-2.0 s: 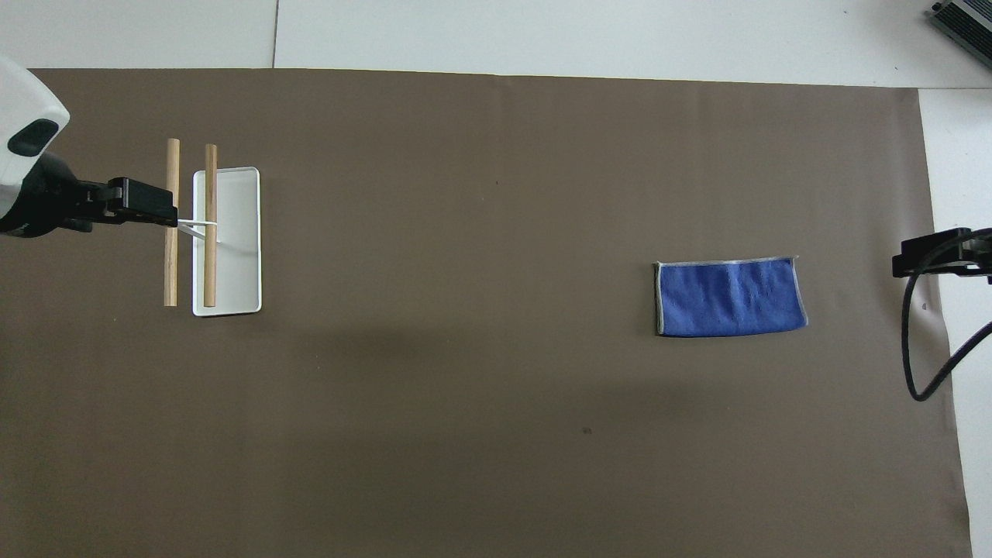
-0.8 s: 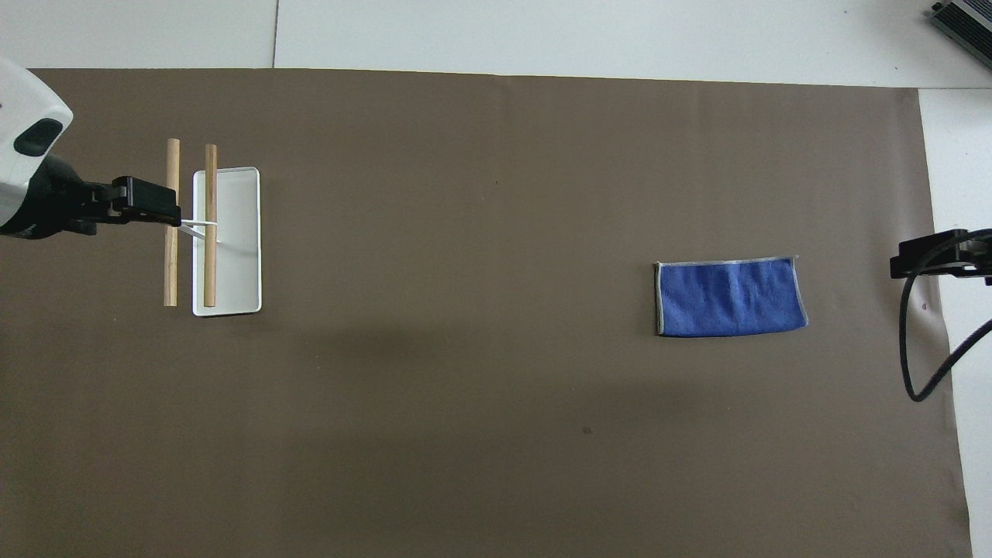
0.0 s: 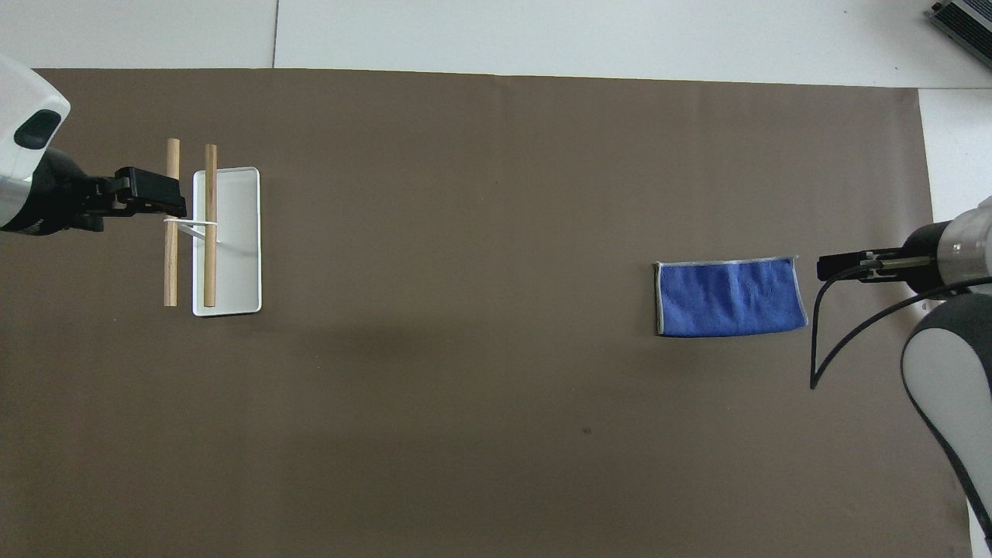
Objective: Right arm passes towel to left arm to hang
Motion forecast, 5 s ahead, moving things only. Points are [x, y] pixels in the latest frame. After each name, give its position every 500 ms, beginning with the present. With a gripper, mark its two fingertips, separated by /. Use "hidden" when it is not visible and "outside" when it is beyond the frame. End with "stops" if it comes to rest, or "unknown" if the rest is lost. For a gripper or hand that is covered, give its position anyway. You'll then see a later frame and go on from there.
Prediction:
blue towel: [730, 298] [730, 298] [730, 298] [730, 298] [725, 294] [719, 289] [715, 273] [664, 246] [576, 229] [490, 226] [438, 231]
robot's left gripper: [178, 207]/[101, 221] [182, 198]/[107, 217] [193, 191]/[127, 226] [191, 194]/[127, 232] [190, 190]/[127, 228] [188, 183]/[130, 228] [192, 204]/[135, 252] [203, 232]/[147, 280] [262, 199]/[241, 270] [344, 187]/[349, 263] [387, 197]/[398, 269]
robot's right gripper: [892, 268]/[820, 270] [812, 272]/[755, 280] [785, 289]/[732, 298] [773, 293]/[723, 301] [760, 292]/[732, 296] [746, 289]/[741, 290] [748, 273]/[743, 273] [696, 249]/[691, 247] [602, 230]/[599, 225] [513, 222]/[512, 217] [460, 235]/[460, 229]

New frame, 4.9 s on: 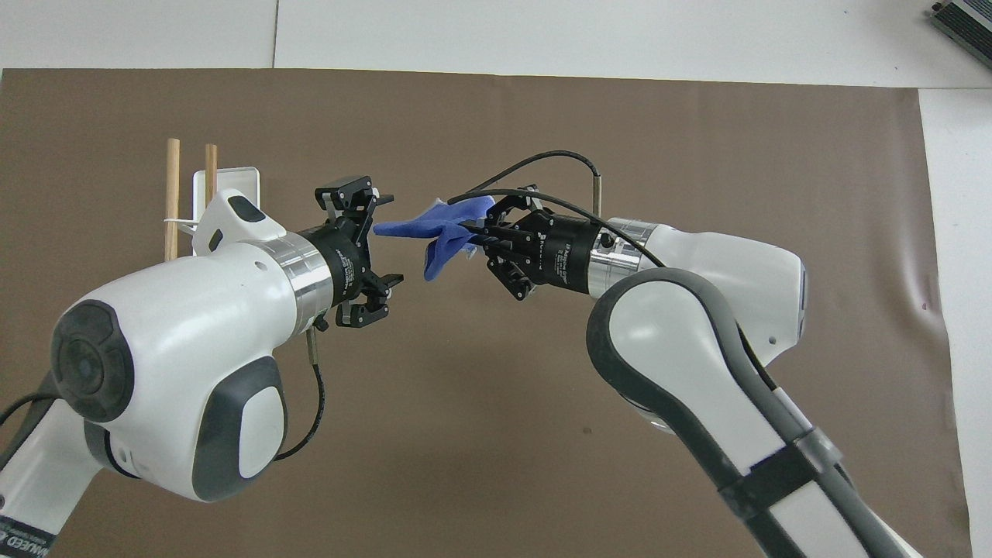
blue towel: [439, 231] [434, 231] [438, 230] [441, 229] [388, 223] [316, 212] [229, 190] [196, 187] [178, 184] [182, 187] [188, 189]
robot's left gripper: [384, 199]/[394, 272] [388, 181]/[401, 250] [401, 203]/[398, 222] [399, 212]/[399, 213] [372, 196]/[372, 197] [294, 176]/[294, 177] [183, 162]/[183, 163] [110, 163]/[110, 164] [90, 170]/[90, 172] [104, 206]/[104, 207] [120, 210]/[120, 211]
robot's right gripper: [464, 232]/[464, 227] [458, 233]/[458, 227] [458, 233]/[458, 227] [458, 233]/[458, 227] [486, 247]/[476, 210] [608, 232]/[559, 208] [734, 228]/[672, 216] [833, 247]/[760, 228] [935, 266]/[852, 239] [988, 274]/[899, 257] [978, 284]/[890, 268]

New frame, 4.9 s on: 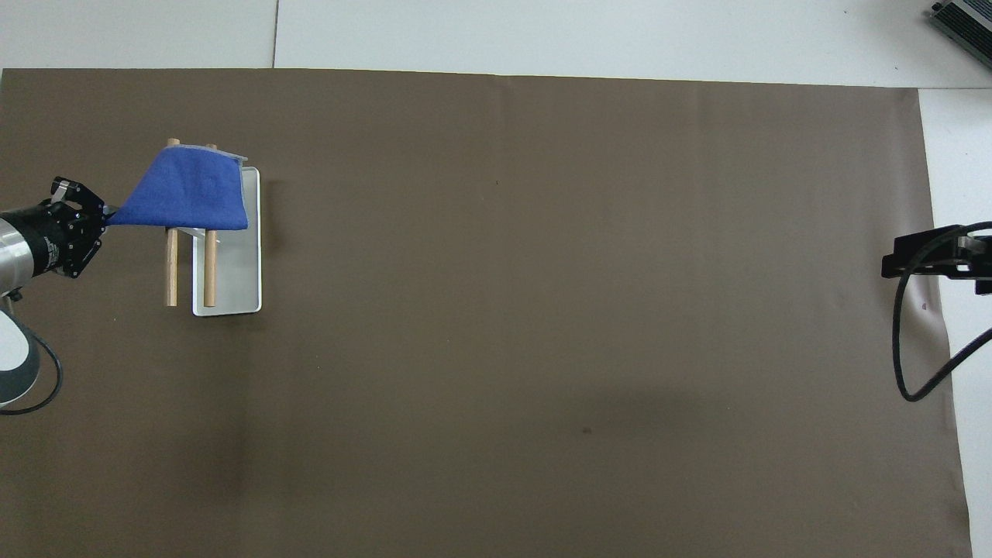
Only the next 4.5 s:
robot's left gripper: [115, 210]/[115, 212] [143, 217]/[143, 218] [155, 229]/[153, 242] [131, 197]/[124, 253] [107, 180]/[71, 235] [91, 219]/[19, 258] [48, 277]/outside [54, 254]/outside [53, 226]/outside [54, 228]/outside
robot's right gripper: [977, 284]/[889, 268] [979, 285]/[891, 268] [978, 285]/[890, 269] [978, 286]/[890, 270] [979, 290]/[891, 274] [986, 291]/[898, 274] outside/[907, 273] [990, 291]/[902, 273] outside/[905, 274] outside/[909, 273]

